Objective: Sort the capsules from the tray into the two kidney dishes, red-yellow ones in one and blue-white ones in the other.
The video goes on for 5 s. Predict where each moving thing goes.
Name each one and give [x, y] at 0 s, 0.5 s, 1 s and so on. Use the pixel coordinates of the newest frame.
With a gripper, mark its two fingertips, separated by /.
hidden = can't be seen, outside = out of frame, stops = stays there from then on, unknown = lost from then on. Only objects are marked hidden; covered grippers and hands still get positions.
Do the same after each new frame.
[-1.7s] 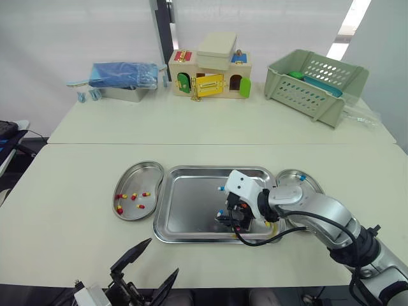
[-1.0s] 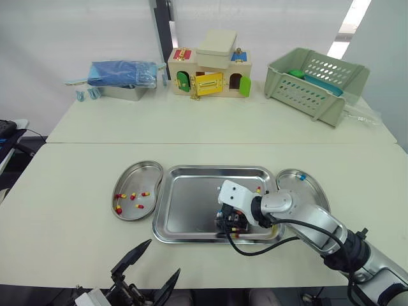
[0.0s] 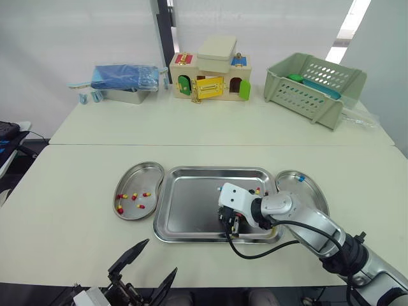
blue-white capsule: hidden hidden hidden [226, 214] [230, 211] [235, 209] [239, 207] [299, 205] [305, 215] [307, 217] [309, 217]
left gripper: [149, 238]/[177, 267] [151, 235]/[179, 264] [153, 232]/[181, 262] [154, 229]/[184, 259] [154, 231]/[181, 262] [153, 232]/[179, 266] [152, 233]/[176, 269] [160, 233]/[173, 276] [161, 233]/[172, 276] [161, 233]/[173, 276] [135, 221]/[152, 256]
right gripper: [223, 210]/[220, 215] [224, 207]/[222, 216] [224, 205]/[224, 217] [225, 202]/[226, 217] [230, 203]/[230, 214] [234, 204]/[234, 211] [238, 205]/[238, 208] [298, 204]/[297, 207] [314, 205]/[307, 215] [319, 203]/[307, 221] [332, 199]/[317, 219]

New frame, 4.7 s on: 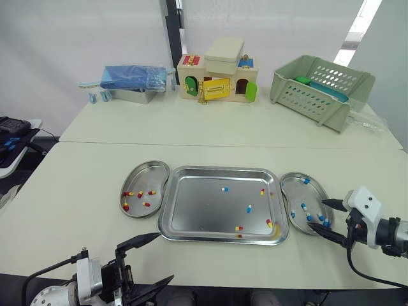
blue-white capsule: [225, 189] [225, 189] [225, 189] [224, 189] [224, 189] [221, 189] [224, 189] [219, 189] [216, 189] [215, 189] [245, 185]
blue-white capsule: [249, 208] [249, 208] [249, 208] [248, 208] [248, 208] [245, 208] [248, 208] [244, 208] [242, 207] [241, 207] [246, 207]
left gripper: [161, 233]/[174, 275] [117, 212]/[137, 244] [73, 191]/[100, 212] [51, 184]/[79, 200] [45, 184]/[72, 200] [85, 194]/[109, 219] [119, 227]/[147, 251] [139, 236]/[171, 262] [141, 236]/[174, 260] [140, 236]/[173, 257] [152, 238]/[179, 269]
right gripper: [321, 201]/[307, 222] [340, 198]/[324, 216] [358, 195]/[342, 210] [364, 194]/[347, 208] [361, 194]/[345, 208] [343, 166]/[330, 187] [240, 170]/[239, 198] [225, 174]/[224, 198] [217, 181]/[215, 204] [215, 185]/[214, 194] [245, 182]/[244, 189]

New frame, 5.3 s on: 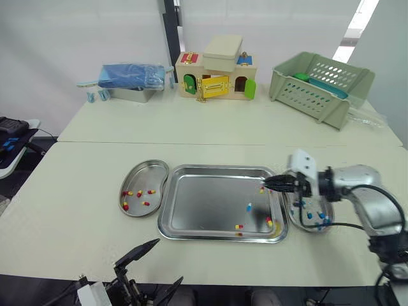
blue-white capsule: [263, 183] [283, 196] [303, 210] [304, 210] [300, 212] [297, 214] stops
left gripper: [160, 239]/[183, 276] [164, 241]/[183, 281] [168, 242]/[183, 286] [167, 242]/[181, 286] [164, 237]/[180, 280] [126, 224]/[146, 258] [65, 208]/[90, 229] [53, 203]/[78, 221] [64, 203]/[86, 223] [83, 189]/[99, 212] [144, 173]/[151, 202]
right gripper: [263, 180]/[263, 185] [283, 194]/[282, 199] [303, 208]/[302, 212] [304, 208]/[302, 212] [309, 202]/[304, 221] [325, 203]/[318, 231] [345, 211]/[340, 239] [350, 217]/[346, 244] [350, 223]/[344, 249] [336, 228]/[329, 259] [301, 229]/[289, 262]

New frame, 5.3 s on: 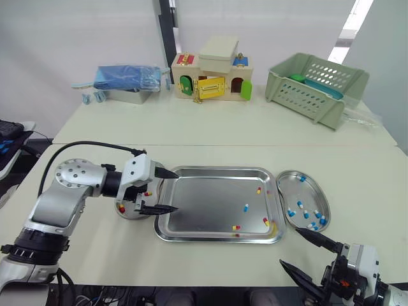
left gripper: [179, 177]/[178, 208] [222, 197]/[214, 229] [235, 201]/[232, 232] [239, 203]/[239, 233] [239, 207]/[240, 231] [241, 218]/[242, 230] [243, 220]/[243, 226] [241, 219]/[242, 224] [219, 210]/[219, 215] [188, 199]/[188, 203] [143, 182]/[145, 185]
right gripper: [295, 229]/[279, 259] [297, 235]/[281, 266] [298, 233]/[279, 262] [299, 233]/[280, 261] [298, 235]/[280, 263] [299, 235]/[279, 263] [300, 233]/[280, 259] [299, 234]/[280, 260] [294, 231]/[278, 261] [289, 230]/[275, 263] [285, 235]/[275, 269]

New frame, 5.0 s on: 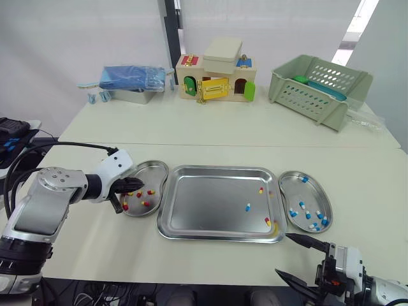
left gripper: [143, 182]/[145, 185] [140, 182]/[142, 185] [140, 178]/[147, 188] [133, 173]/[145, 189] [106, 177]/[123, 197] [65, 197]/[86, 216] [58, 209]/[81, 226] [63, 206]/[86, 224] [90, 194]/[110, 215] [147, 226]/[163, 263] [156, 248]/[175, 288]
right gripper: [285, 235]/[275, 269] [286, 235]/[277, 269] [287, 238]/[277, 272] [295, 233]/[285, 267] [325, 223]/[314, 252] [365, 209]/[351, 230] [367, 204]/[352, 223] [367, 200]/[352, 218] [371, 198]/[357, 217] [368, 198]/[355, 216] [373, 190]/[359, 209]

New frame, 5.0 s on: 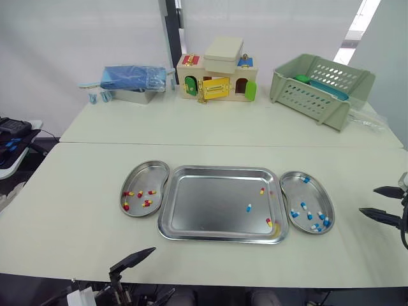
blue-white capsule: [249, 208] [249, 208] [250, 208] [250, 208] [250, 208] [248, 207] [273, 207] [308, 208] [299, 221] stops
left gripper: [156, 248]/[175, 288] [164, 242]/[185, 282] [166, 239]/[189, 278] [167, 237]/[191, 275] [166, 236]/[191, 274] [167, 235]/[190, 274] [169, 236]/[187, 279] [172, 235]/[184, 281] [175, 228]/[188, 274] [136, 194]/[157, 224] [56, 203]/[82, 221]
right gripper: [373, 190]/[359, 209] [316, 177]/[310, 202] [273, 183]/[266, 210] [251, 194]/[243, 215] [252, 202]/[247, 213] [250, 204]/[246, 211] [274, 203]/[270, 210] [309, 203]/[305, 211] [315, 195]/[302, 221] [335, 199]/[326, 226] [348, 218]/[340, 246]

